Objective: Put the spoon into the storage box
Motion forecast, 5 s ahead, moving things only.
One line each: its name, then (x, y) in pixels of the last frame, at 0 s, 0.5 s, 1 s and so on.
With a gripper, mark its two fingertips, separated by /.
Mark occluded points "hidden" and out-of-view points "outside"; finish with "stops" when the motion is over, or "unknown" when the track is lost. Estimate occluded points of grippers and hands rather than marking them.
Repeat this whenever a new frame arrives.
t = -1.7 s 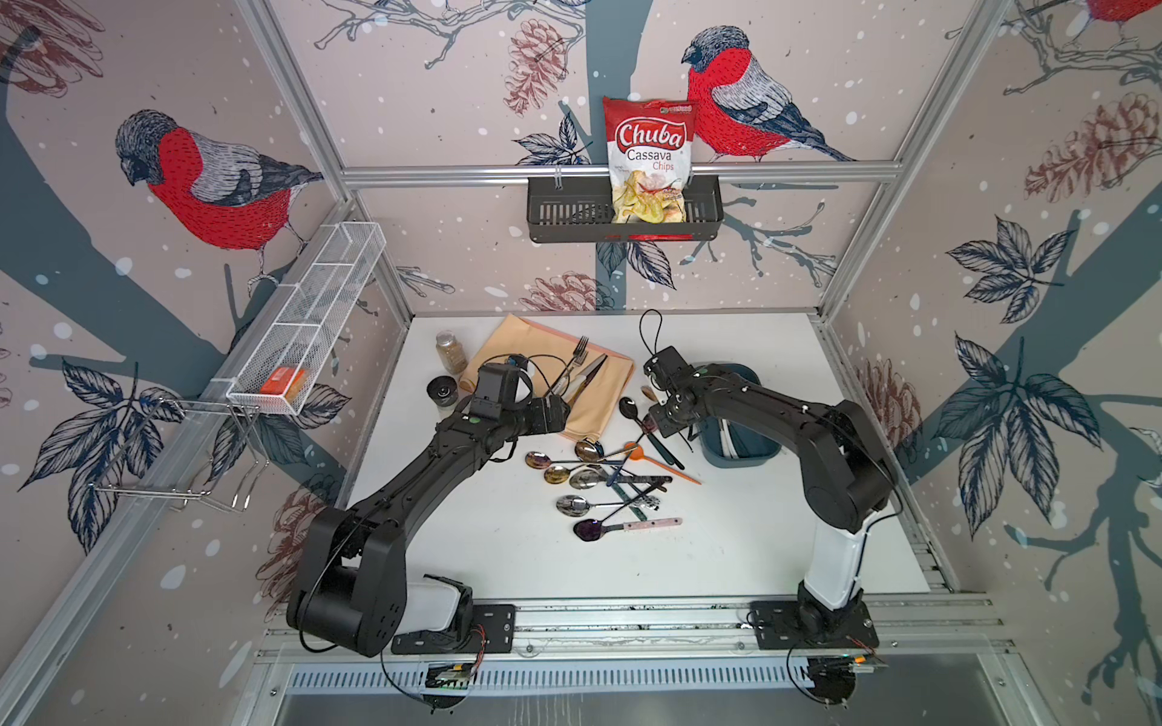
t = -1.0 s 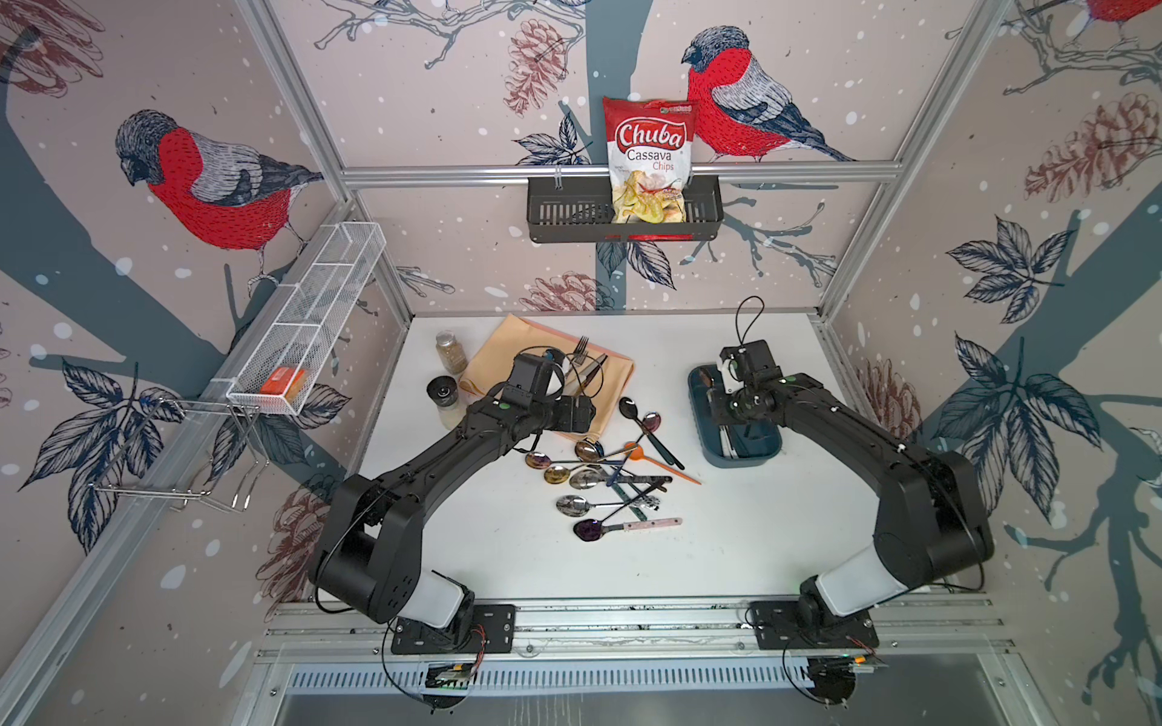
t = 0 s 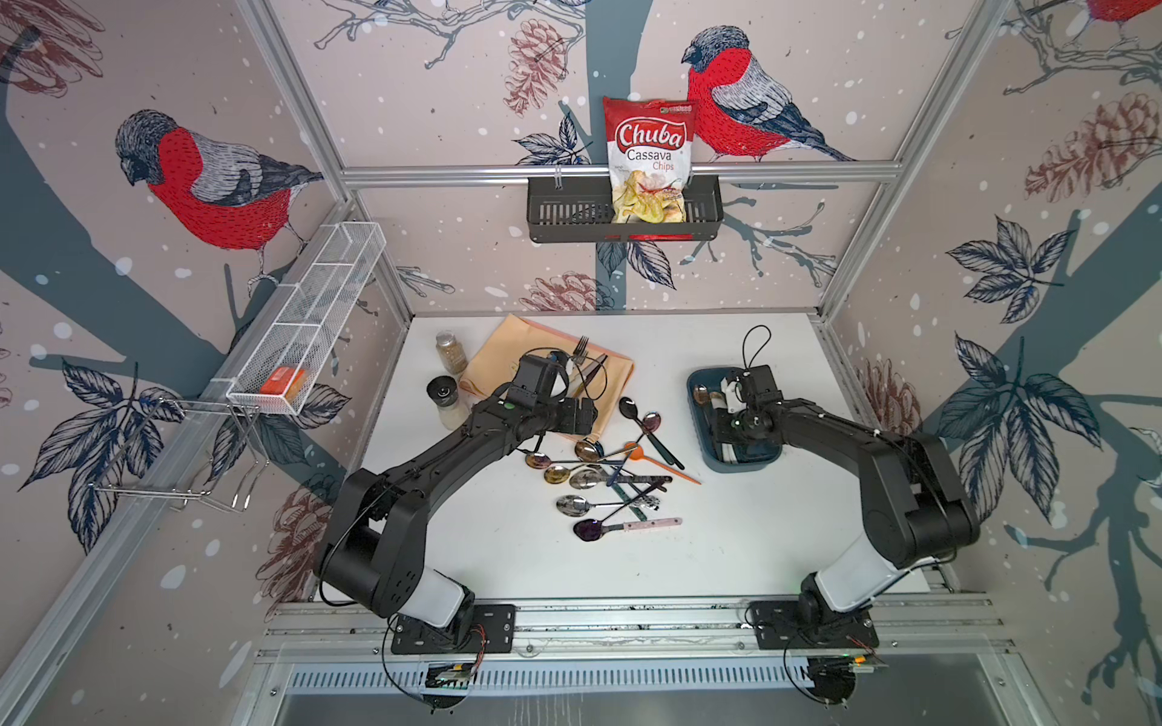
black spoon: (648, 430) (648, 430) (648, 430) (648, 430) (647, 432) (645, 432) (646, 432) (660, 431) (677, 420) (694, 408) (721, 412)
robot's left gripper: (557, 410)/(596, 414) (540, 419)/(578, 418) (517, 432)/(554, 423) (517, 433)/(554, 424) (518, 433)/(555, 424) (518, 433)/(555, 424) (518, 432)/(555, 423) (523, 424)/(560, 418) (546, 418)/(585, 420) (553, 417)/(591, 420) (567, 410)/(605, 416)
robot's right gripper: (710, 431)/(720, 432) (704, 401)/(717, 400) (657, 425)/(670, 419) (657, 443)/(672, 435) (653, 443)/(667, 435) (648, 442)/(655, 439) (647, 440)/(649, 439) (656, 435)/(657, 434) (675, 411)/(676, 410) (684, 409)/(686, 409) (720, 415)/(722, 415)

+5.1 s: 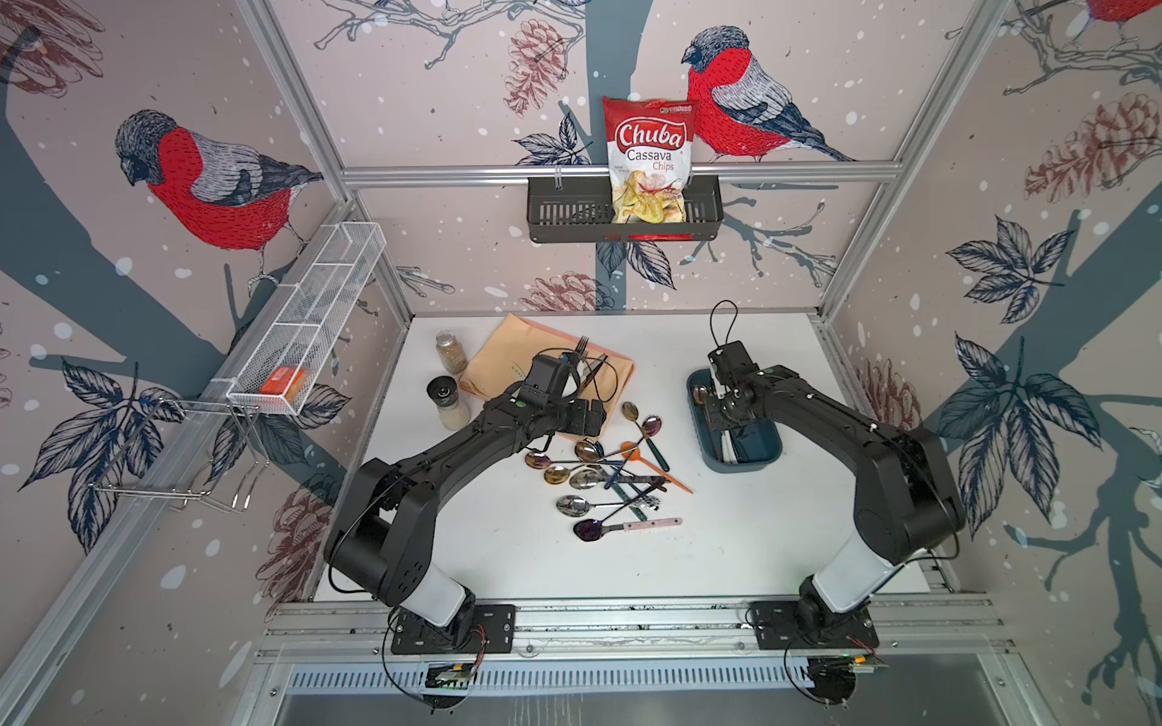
gold spoon with green handle: (645, 434) (645, 434) (645, 434) (645, 434) (645, 434) (645, 434) (647, 434) (653, 416) (703, 400) (723, 410) (722, 423)
robot's left gripper: (566, 411)/(605, 416) (568, 414)/(607, 419) (567, 410)/(606, 415) (527, 426)/(565, 421) (515, 432)/(553, 423) (512, 435)/(550, 425) (512, 435)/(550, 425) (515, 425)/(554, 419) (546, 412)/(584, 415) (559, 410)/(598, 417) (557, 411)/(596, 417)
robot's right gripper: (723, 418)/(725, 418) (721, 426)/(724, 426) (713, 419)/(727, 416) (666, 418)/(682, 413) (646, 445)/(661, 440) (648, 448)/(658, 444) (650, 444)/(654, 442) (652, 427)/(657, 425) (705, 406)/(710, 405) (722, 424)/(727, 424) (716, 434)/(721, 434)

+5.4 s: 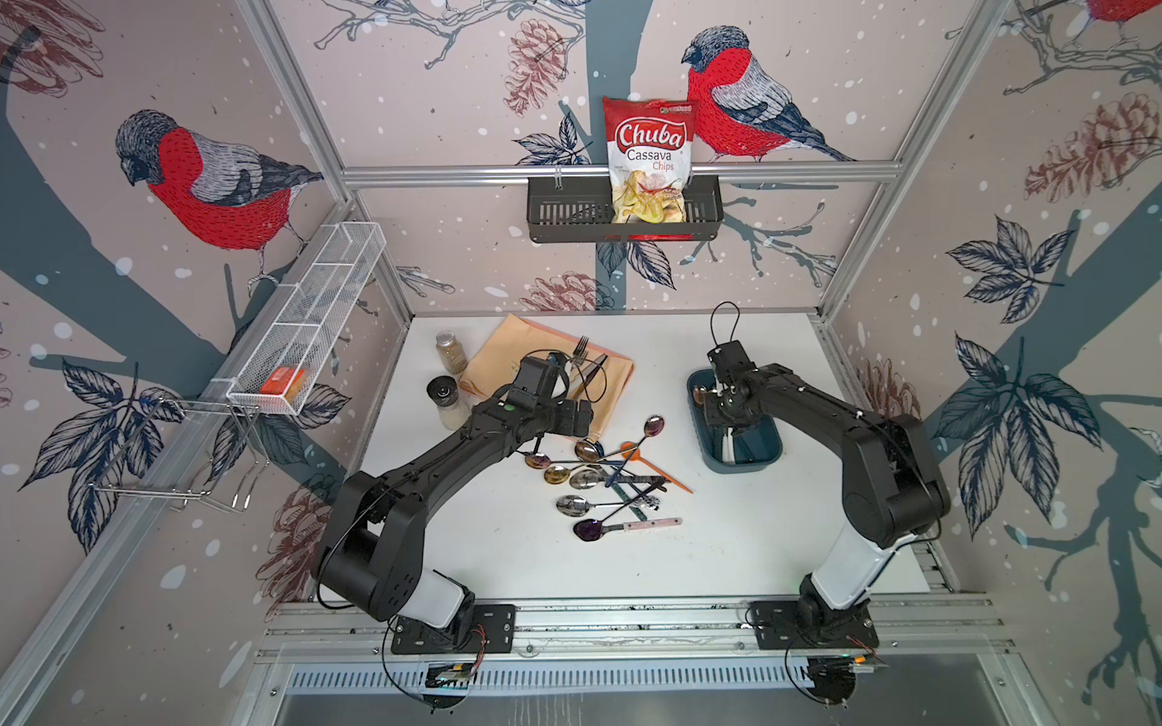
copper spoon with dark handle: (635, 448) (635, 448) (635, 448) (635, 448) (642, 444) (646, 443) (646, 447) (652, 447) (657, 446) (663, 442) (681, 421)
robot's left gripper: (551, 410)/(591, 415) (520, 419)/(560, 415) (514, 424)/(554, 420) (512, 425)/(553, 421) (512, 426)/(552, 422) (510, 425)/(551, 421) (510, 427)/(551, 423) (510, 427)/(550, 423) (510, 427)/(550, 423) (510, 427)/(550, 423) (522, 423)/(561, 419)
robot's right gripper: (713, 419)/(728, 418) (662, 417)/(682, 416) (638, 437)/(659, 435) (638, 442)/(659, 440) (647, 437)/(664, 435) (654, 427)/(673, 421) (646, 444)/(664, 440) (650, 440)/(660, 439) (655, 437)/(659, 437) (654, 437)/(656, 437) (663, 411)/(665, 411)

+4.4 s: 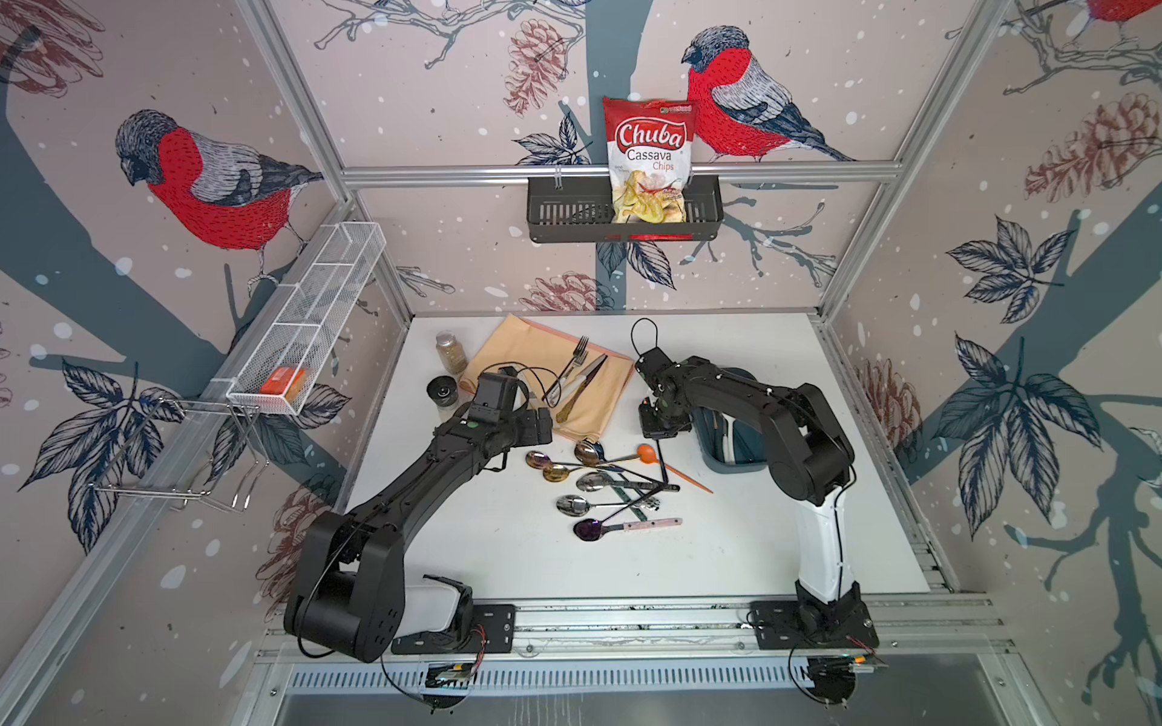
copper spoon with dark handle: (659, 446) (677, 426) (699, 412) (722, 419) stops
robot's left gripper: (510, 427)/(550, 423) (516, 425)/(556, 421) (550, 414)/(589, 416) (570, 409)/(608, 412) (572, 411)/(610, 413) (555, 411)/(593, 410) (505, 435)/(541, 421) stops
robot's right gripper: (654, 437)/(656, 437) (657, 418)/(660, 418) (701, 396)/(704, 396) (726, 416)/(729, 416) (719, 423)/(724, 423) (713, 405)/(727, 404) (664, 433)/(679, 423) (656, 470)/(668, 459) (655, 469)/(663, 461) (656, 471)/(659, 468) (663, 461)/(665, 459)

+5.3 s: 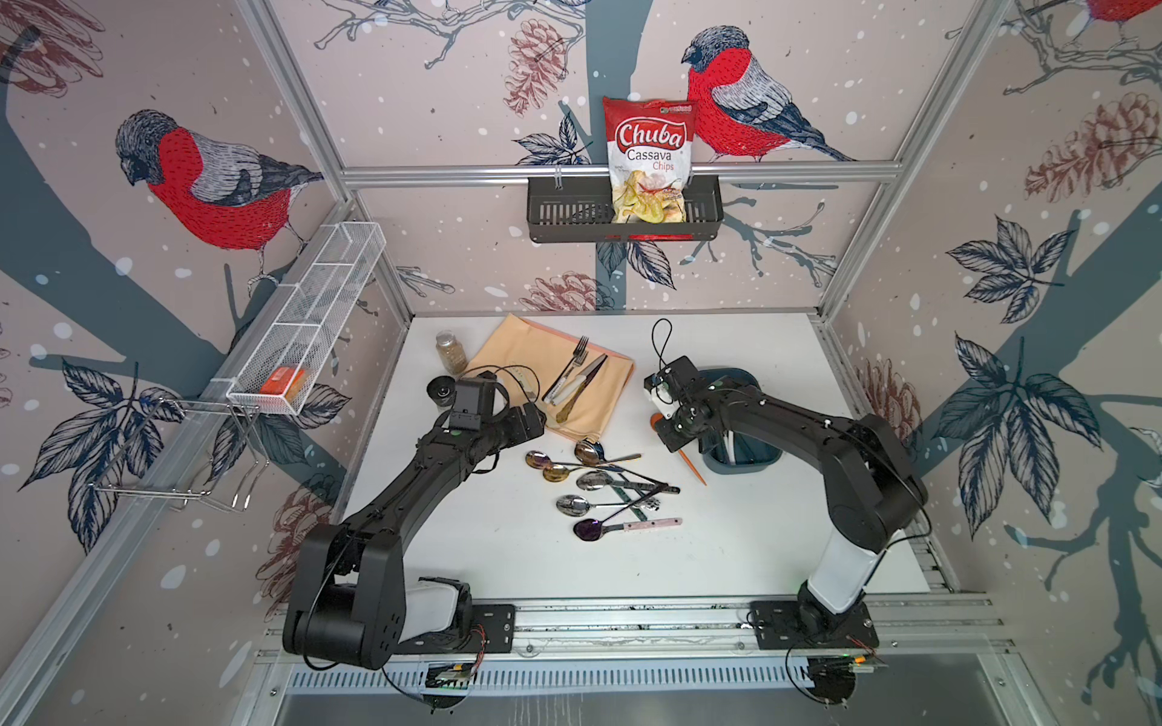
orange plastic spoon: (675, 446) (715, 414) (721, 421) stops
robot's left gripper: (509, 431)/(545, 418) (535, 419)/(574, 414) (550, 419)/(589, 417) (550, 419)/(589, 417) (524, 426)/(562, 417) (483, 455)/(517, 432) (488, 455)/(519, 433) (489, 447)/(521, 426) stops
robot's right gripper: (666, 437)/(668, 435) (708, 399)/(710, 399) (718, 414)/(720, 414) (712, 422)/(719, 423) (704, 407)/(721, 405) (644, 416)/(655, 408) (597, 460)/(604, 452) (590, 468)/(596, 458) (593, 478)/(599, 469) stops

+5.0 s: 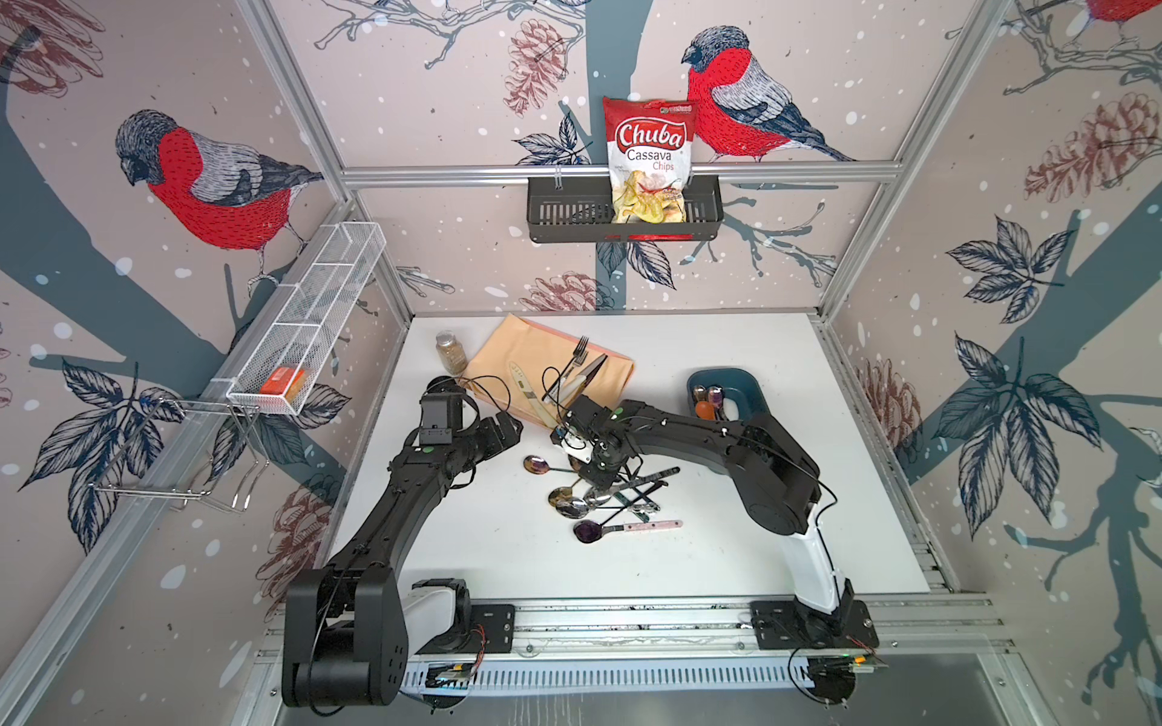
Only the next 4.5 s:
iridescent rose-gold spoon: (568, 470) (573, 460) (574, 457) (575, 449) (601, 430) (642, 405) (694, 399) (729, 398) (727, 405) (725, 412)
robot's left gripper: (487, 445)/(521, 426) (487, 445)/(520, 426) (487, 446)/(520, 427) (486, 446)/(520, 427) (485, 441)/(519, 422) (495, 430)/(530, 415) (518, 427)/(554, 415) (536, 426)/(573, 417) (537, 426)/(574, 418) (529, 423)/(567, 415)
robot's right gripper: (593, 481)/(596, 475) (595, 478)/(597, 475) (595, 474)/(596, 473) (594, 465)/(595, 464) (605, 454)/(606, 453) (649, 429)/(650, 428) (721, 412)/(722, 412) (721, 430)/(722, 430) (717, 444)/(719, 444) (719, 426)/(735, 427)

